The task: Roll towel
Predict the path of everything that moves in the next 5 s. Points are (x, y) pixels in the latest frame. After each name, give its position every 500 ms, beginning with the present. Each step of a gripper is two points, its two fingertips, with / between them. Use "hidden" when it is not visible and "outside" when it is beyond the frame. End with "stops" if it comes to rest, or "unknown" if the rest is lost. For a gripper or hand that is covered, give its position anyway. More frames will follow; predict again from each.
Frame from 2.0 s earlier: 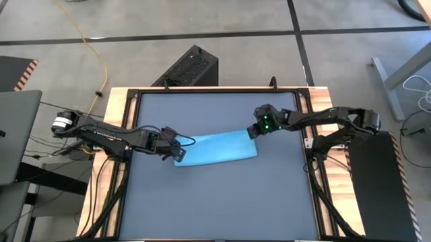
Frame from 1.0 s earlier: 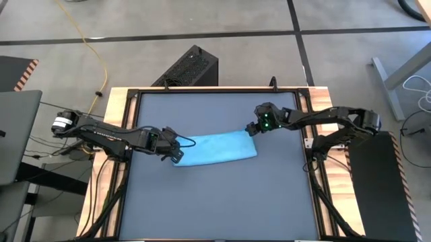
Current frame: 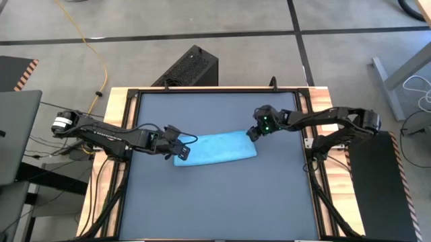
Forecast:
robot's left gripper: (182, 142)/(186, 144) (182, 142)/(186, 145) (182, 142)/(186, 145) (182, 142)/(186, 145) (188, 152)/(192, 155) (188, 156)/(192, 158) (187, 139)/(190, 141) (192, 127)/(195, 129) (191, 131)/(193, 133) (192, 133)/(195, 134) (202, 149)/(205, 149)
robot's right gripper: (245, 134)/(250, 131) (244, 143)/(249, 140) (245, 141)/(245, 140) (244, 140)/(244, 140) (244, 139)/(244, 139) (247, 148)/(248, 148) (248, 158)/(248, 157) (237, 165)/(238, 165) (237, 161)/(241, 159) (245, 144)/(250, 139) (242, 138)/(245, 133)

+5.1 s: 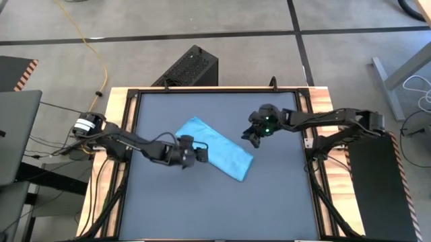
robot's left gripper: (205, 151)/(207, 151) (202, 155)/(205, 156) (191, 157)/(194, 159) (191, 156)/(194, 158) (191, 156)/(194, 158) (191, 157)/(194, 159) (191, 159)/(194, 160) (188, 156)/(191, 158) stops
robot's right gripper: (240, 139)/(242, 134) (211, 141)/(211, 141) (205, 143)/(205, 142) (204, 139)/(204, 139) (205, 134)/(206, 134) (208, 132)/(208, 132) (214, 132)/(214, 132) (226, 115)/(226, 115) (209, 133)/(209, 132) (213, 133)/(213, 133) (215, 130)/(215, 130)

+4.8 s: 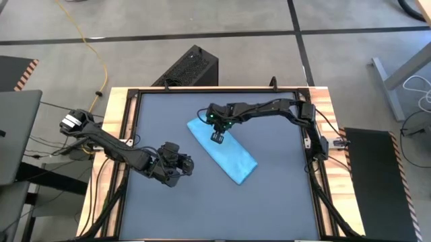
blue folded towel: (222, 147) (222, 148) (224, 147) (236, 142) stops
robot's left gripper: (189, 155)/(192, 157) (189, 155)/(192, 157) (189, 155)/(192, 157) (189, 157)/(192, 158) (189, 157)/(192, 158) (188, 154)/(191, 156) (188, 153)/(191, 155) (203, 160)/(205, 161) (220, 165)/(222, 164) (225, 169)/(227, 168) (225, 171)/(227, 171)
robot's right gripper: (215, 129)/(215, 129) (214, 136)/(215, 136) (221, 130)/(221, 130) (237, 128)/(237, 127) (241, 126)/(241, 125) (241, 118)/(243, 114) (262, 133)/(268, 128) (259, 147)/(261, 148) (263, 155)/(265, 156) (263, 156)/(267, 157) (256, 159)/(260, 158)

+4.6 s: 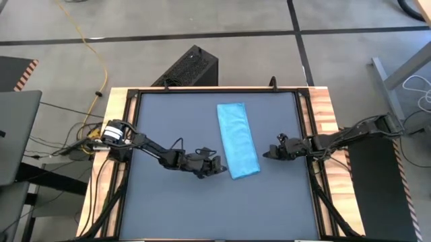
robot's left gripper: (225, 170)/(227, 169) (225, 172)/(227, 171) (226, 172)/(228, 171) (210, 160)/(213, 161) (206, 155)/(209, 157) (209, 156)/(211, 158) (213, 163)/(213, 167) (201, 168)/(200, 172) (200, 169)/(200, 173) (200, 169)/(200, 173) (199, 172)/(198, 176)
robot's right gripper: (261, 155)/(265, 156) (255, 159)/(259, 159) (247, 165)/(251, 165) (239, 171)/(243, 169) (242, 172)/(245, 170) (248, 168)/(253, 165) (241, 170)/(242, 164) (242, 177)/(242, 173) (239, 178)/(239, 173) (236, 180)/(236, 175) (237, 176)/(237, 173)

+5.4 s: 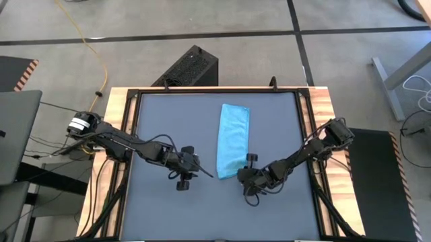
robot's left gripper: (199, 172)/(198, 176) (198, 172)/(198, 176) (198, 172)/(198, 176) (199, 171)/(198, 175) (199, 171)/(198, 175) (199, 171)/(198, 175) (198, 171)/(197, 175) (198, 171)/(197, 175) (198, 171)/(198, 175) (202, 172)/(201, 176) (209, 178)/(207, 182)
robot's right gripper: (239, 173)/(239, 173) (241, 176)/(242, 176) (242, 183)/(242, 182) (240, 183)/(242, 177) (245, 187)/(247, 178) (246, 187)/(247, 179) (247, 186)/(248, 179) (249, 186)/(250, 179) (249, 183)/(249, 181) (251, 185)/(252, 184) (251, 186)/(252, 185)

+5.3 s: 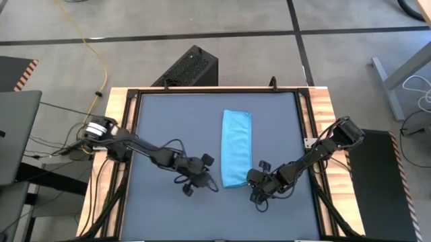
blue folded towel: (236, 149) (236, 149) (236, 149) (236, 149) (236, 149) (236, 149) (236, 149) (236, 150) (238, 154) (239, 159) (240, 163)
robot's left gripper: (213, 179)/(211, 183) (223, 178)/(220, 181) (227, 181)/(225, 184) (232, 186)/(230, 190) (225, 181)/(223, 185) (225, 181)/(223, 184) (226, 181)/(224, 185) (225, 184)/(225, 185) (222, 191)/(222, 191) (223, 192)/(223, 192) (224, 196)/(224, 196)
robot's right gripper: (252, 186)/(252, 185) (252, 186)/(252, 185) (250, 187)/(250, 185) (249, 186)/(250, 185) (249, 185)/(249, 184) (249, 185)/(249, 184) (249, 185)/(249, 184) (249, 185)/(249, 184) (252, 192)/(252, 191) (256, 200)/(256, 199) (254, 201)/(255, 200)

